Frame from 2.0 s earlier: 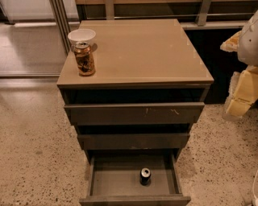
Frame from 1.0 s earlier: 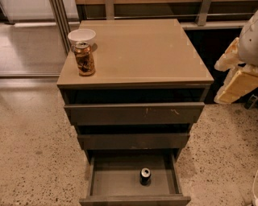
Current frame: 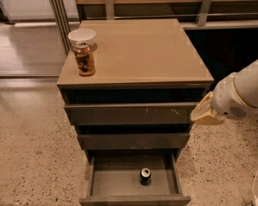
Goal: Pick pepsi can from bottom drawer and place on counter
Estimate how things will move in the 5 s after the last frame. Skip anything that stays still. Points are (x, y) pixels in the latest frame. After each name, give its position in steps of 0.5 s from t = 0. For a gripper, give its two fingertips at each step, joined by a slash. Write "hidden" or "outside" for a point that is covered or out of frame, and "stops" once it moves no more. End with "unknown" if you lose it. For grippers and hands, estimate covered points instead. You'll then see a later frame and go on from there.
robot gripper: (191, 120)/(192, 115) (180, 138)/(181, 134) (168, 157)/(169, 152) (161, 169)/(162, 165) (160, 170)/(161, 166) (161, 164)/(162, 161) (158, 167)/(160, 164) (159, 169)/(160, 166) (158, 171)/(159, 167) (156, 175)/(157, 168) (154, 180)/(155, 166)

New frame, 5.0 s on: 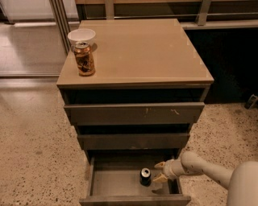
blue pepsi can: (145, 177) (145, 177) (145, 177) (145, 177) (145, 177) (145, 177) (144, 177) (145, 175) (147, 169) (147, 170) (148, 168)
robot gripper: (154, 180)/(155, 166) (150, 183)/(153, 163) (147, 186)/(150, 160) (144, 185)/(146, 161) (143, 184)/(144, 164) (142, 183)/(142, 167) (141, 182)/(141, 169) (143, 182)/(142, 167) (145, 179)/(143, 161) (145, 180)/(142, 162) (146, 177)/(143, 160)

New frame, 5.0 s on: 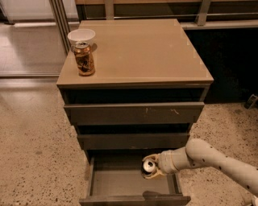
blue pepsi can: (148, 168) (152, 159) (154, 150) (154, 141) (154, 126) (154, 115) (154, 101) (155, 93) (158, 76) (159, 64) (158, 59)
robot gripper: (146, 177)/(143, 160) (149, 166)/(146, 148) (150, 158)/(147, 140) (149, 148)/(148, 130) (148, 132)/(148, 114) (147, 120)/(149, 102) (147, 105)/(150, 88) (147, 96)/(150, 80) (149, 78)/(152, 64) (151, 65)/(153, 52) (150, 60)/(153, 47)

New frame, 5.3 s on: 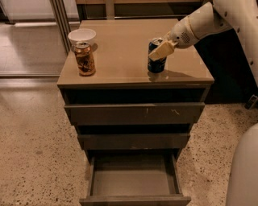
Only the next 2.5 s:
robot gripper: (150, 57)/(152, 44) (150, 60)/(152, 47) (149, 60)/(152, 48) (149, 61)/(152, 48) (150, 65)/(152, 47) (150, 68)/(152, 44)

